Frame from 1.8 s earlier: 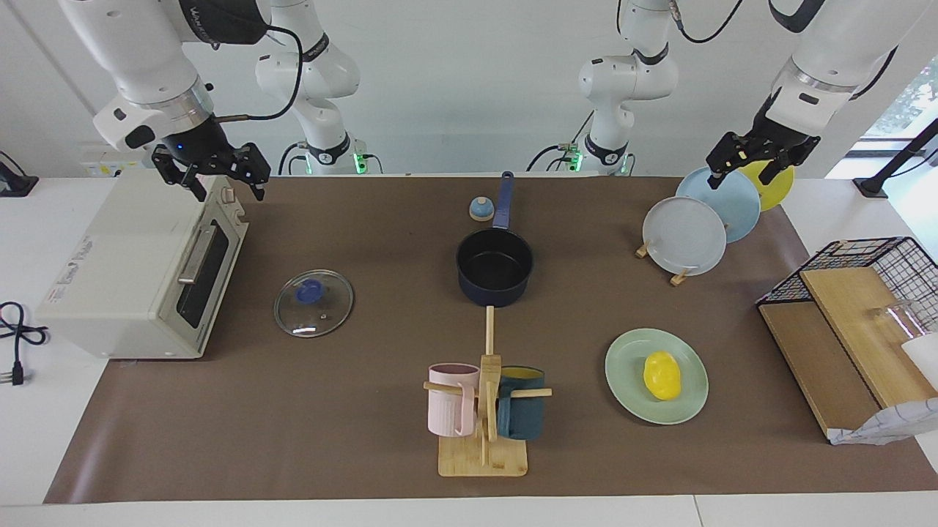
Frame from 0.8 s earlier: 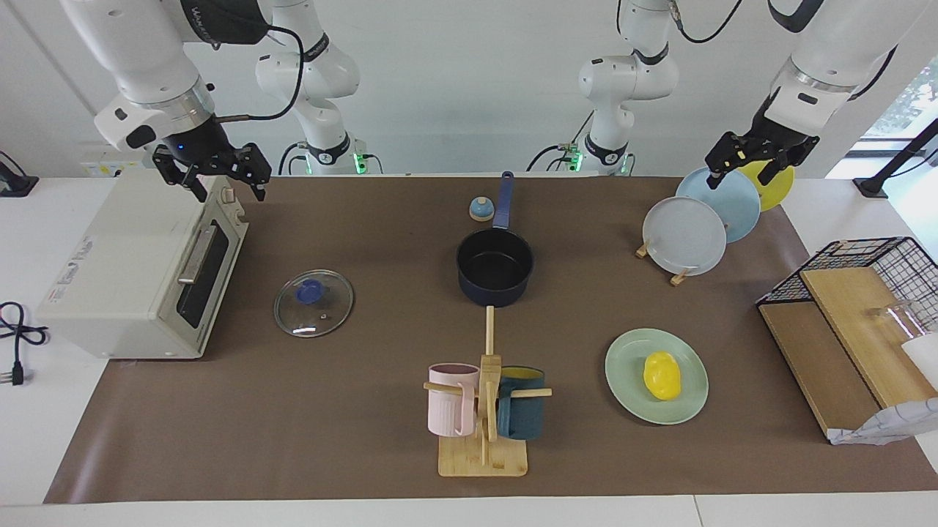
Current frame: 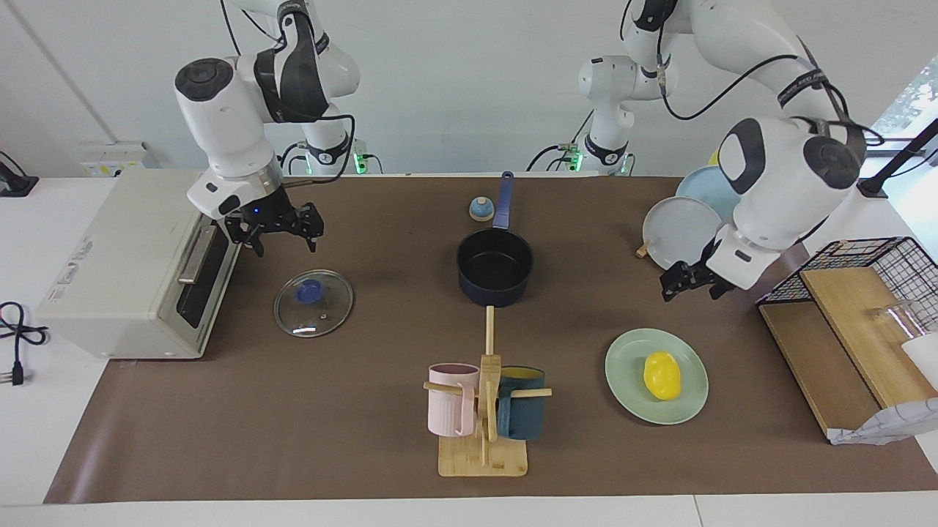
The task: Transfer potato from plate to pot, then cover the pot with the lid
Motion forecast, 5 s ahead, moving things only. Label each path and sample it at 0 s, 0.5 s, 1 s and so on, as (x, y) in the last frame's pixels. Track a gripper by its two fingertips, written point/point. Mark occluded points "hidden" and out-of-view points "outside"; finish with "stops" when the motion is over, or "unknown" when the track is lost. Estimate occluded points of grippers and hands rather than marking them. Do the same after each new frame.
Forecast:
yellow potato: (663, 375) (663, 375) (663, 376) (663, 378) (672, 368) (611, 288) (533, 231) (514, 247) (496, 263) stops
glass lid with blue knob: (314, 302) (314, 302) (314, 302) (314, 302) (315, 302) (334, 289) (352, 280) (358, 278) (365, 277) (373, 274) (389, 270)
robot's left gripper: (661, 315)/(703, 312) (647, 362)/(689, 360) (652, 380)/(694, 377) (650, 381)/(687, 378) (661, 366)/(688, 363) (608, 243)/(636, 238) (501, 242)/(527, 240) (487, 268)/(511, 267) (481, 269)/(505, 269) (478, 268)/(502, 268) (475, 263)/(512, 263)
robot's right gripper: (268, 259)/(315, 255) (280, 292)/(324, 284) (290, 299)/(331, 292) (295, 302)/(330, 294) (299, 302)/(327, 295) (312, 285)/(343, 275) (334, 279)/(365, 270) (340, 278)/(370, 269) (347, 275)/(378, 267) (362, 270)/(393, 262) (365, 269)/(396, 262)

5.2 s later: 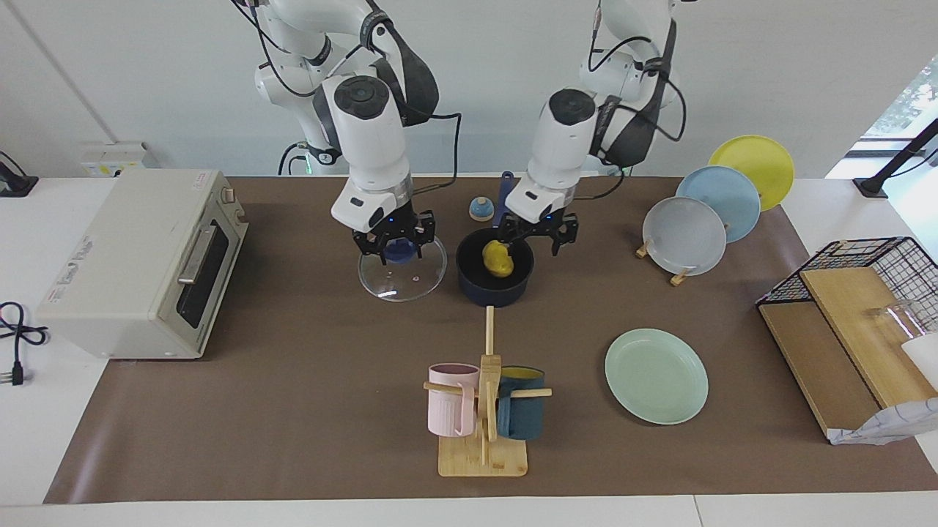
glass lid with blue knob: (403, 266) (488, 239) (501, 250) (497, 255) stops
robot's left gripper: (509, 254)/(550, 254) (653, 207)/(701, 210) (692, 206)/(740, 209) (699, 187)/(750, 190) (684, 186)/(733, 190) (693, 185)/(744, 187) (690, 189)/(740, 191) (693, 189)/(744, 191) stops
robot's right gripper: (383, 263)/(414, 257) (471, 235)/(501, 232) (489, 247)/(517, 245) (486, 252)/(514, 250) (484, 254)/(511, 252) (484, 255)/(512, 253) (481, 254)/(517, 252) (475, 255)/(516, 253) (386, 243)/(435, 244) (292, 189)/(347, 191) (253, 179)/(308, 182)

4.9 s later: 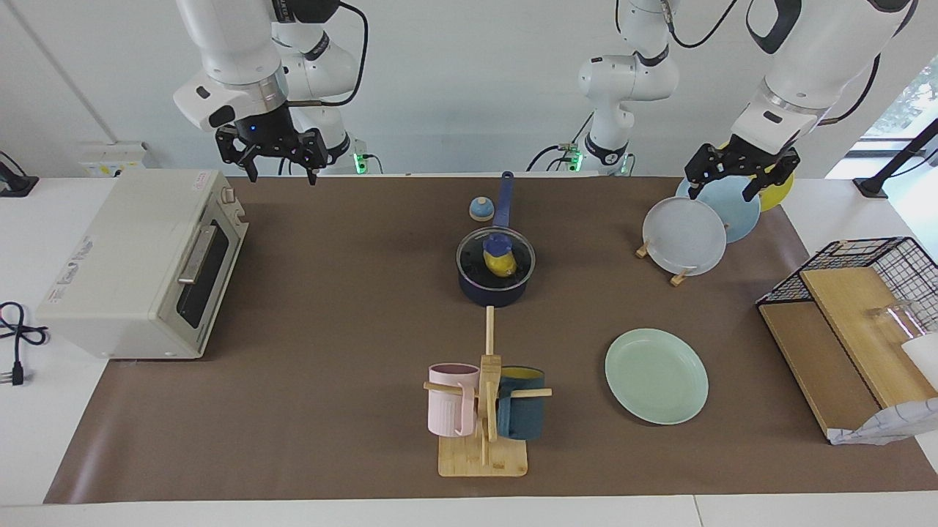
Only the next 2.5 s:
robot's right gripper: (258, 178)/(312, 181) (240, 181)/(294, 184) (230, 182)/(284, 186) (227, 182)/(281, 186) (225, 182)/(279, 187) (218, 182)/(272, 187)

